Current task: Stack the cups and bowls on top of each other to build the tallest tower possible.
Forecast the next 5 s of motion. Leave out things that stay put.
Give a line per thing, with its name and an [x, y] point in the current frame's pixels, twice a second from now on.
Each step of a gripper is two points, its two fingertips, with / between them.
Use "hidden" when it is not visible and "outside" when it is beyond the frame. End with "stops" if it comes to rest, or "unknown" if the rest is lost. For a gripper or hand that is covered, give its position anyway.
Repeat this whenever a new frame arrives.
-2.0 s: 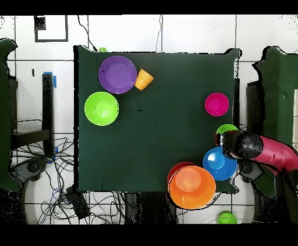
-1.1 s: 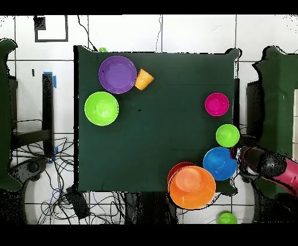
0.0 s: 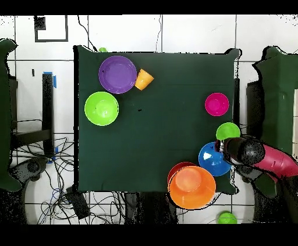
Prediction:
blue bowl: [216, 159] [213, 148] [212, 145] [210, 144] [205, 146] [208, 146] [217, 146] [226, 136] [259, 152] [278, 158] [273, 157]
small green bowl: [228, 134] [226, 131] [231, 133] [229, 131] [226, 128] [225, 126] [224, 126] [229, 122] [241, 121] hidden hidden
gripper: [217, 146]/[225, 147] [216, 141]/[224, 142] [218, 141]/[221, 141] [217, 141]/[221, 141] [219, 143]/[219, 143] [223, 144]/[223, 144] [227, 141]/[227, 141] [236, 134]/[236, 134] [276, 151]/[276, 151] [297, 157]/[297, 157] [292, 154]/[292, 154]

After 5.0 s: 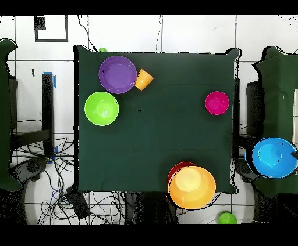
blue bowl: [273, 157] [259, 157] [237, 147] [226, 146] [231, 149] [230, 153] [218, 152] [202, 160] [189, 166] [192, 168] [195, 171]
small green bowl: hidden [165, 49] hidden hidden [179, 50] [167, 47] hidden hidden hidden [178, 48] [171, 45]
gripper: [292, 154]/[292, 154] [276, 153]/[276, 153] [254, 142]/[254, 142] [238, 137]/[238, 137] [250, 143]/[250, 143] [250, 148]/[250, 148] [240, 149]/[240, 149] [222, 158]/[222, 158] [207, 165]/[207, 165] [211, 167]/[211, 167] [214, 169]/[214, 169]

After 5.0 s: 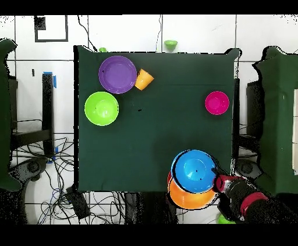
blue bowl: [195, 171] [201, 177] [196, 186] [186, 195] [183, 199] [185, 200] [187, 198] [191, 192] [193, 191] [194, 191] [195, 190]
small green bowl: [171, 45] [162, 49] [162, 55] hidden [179, 55] [178, 48] [176, 46] [172, 45] [166, 45] [162, 50] [161, 54]
gripper: [214, 169]/[214, 169] [221, 174]/[221, 174] [216, 185]/[216, 185] [204, 192]/[204, 192] [201, 196]/[201, 196] [201, 198]/[201, 198] [200, 199]/[203, 199] [200, 197]/[209, 197] [205, 193]/[214, 193] [210, 189]/[220, 189] [221, 179]/[231, 180]

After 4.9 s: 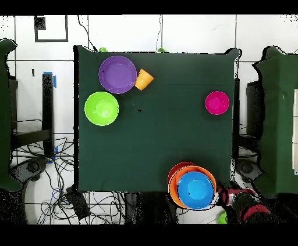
small green bowl: [161, 54] [161, 57] [161, 56] [161, 53] [163, 50] [165, 46] [168, 45] [169, 45] [168, 45] [165, 46] [163, 48]
small pink bowl: [217, 103] [217, 103] [217, 103] [217, 103] [217, 103] [217, 99] [217, 95] stops
gripper: [220, 182]/[229, 183] [217, 148]/[227, 147] [218, 120]/[228, 120] [225, 117]/[233, 117] [221, 117]/[229, 118] [214, 112]/[222, 113] [215, 107]/[223, 107] [221, 112]/[229, 112] [226, 114]/[235, 114] [223, 109]/[232, 109] [214, 105]/[223, 105]

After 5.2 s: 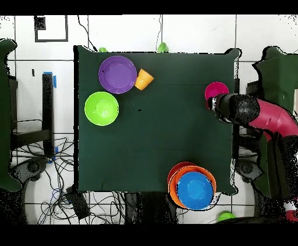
small pink bowl: [217, 94] [217, 94] [217, 96] [215, 104] [220, 103] [227, 99] [231, 102] [234, 105] hidden hidden [239, 151]
gripper: [210, 102]/[219, 102] [207, 102]/[215, 101] [203, 104]/[211, 104] [201, 106]/[209, 106] [206, 103]/[210, 103] [212, 104]/[214, 104] [217, 105]/[217, 105] [225, 116]/[225, 116] [232, 128]/[232, 128] [233, 148]/[233, 148] [234, 157]/[234, 157]

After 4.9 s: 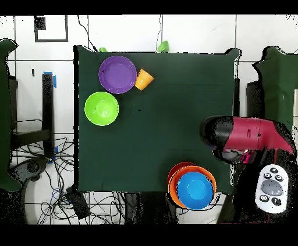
small pink bowl: [240, 151] [235, 156] [219, 162] [205, 169] hidden hidden hidden hidden hidden hidden hidden
gripper: [234, 157]/[234, 157] [230, 162]/[230, 162] [212, 169]/[212, 169] [193, 177]/[193, 177] [180, 182]/[180, 182] [173, 192]/[173, 192] [170, 198]/[170, 198] [172, 201]/[172, 201] [176, 202]/[176, 202] [179, 204]/[179, 204] [181, 206]/[183, 207]

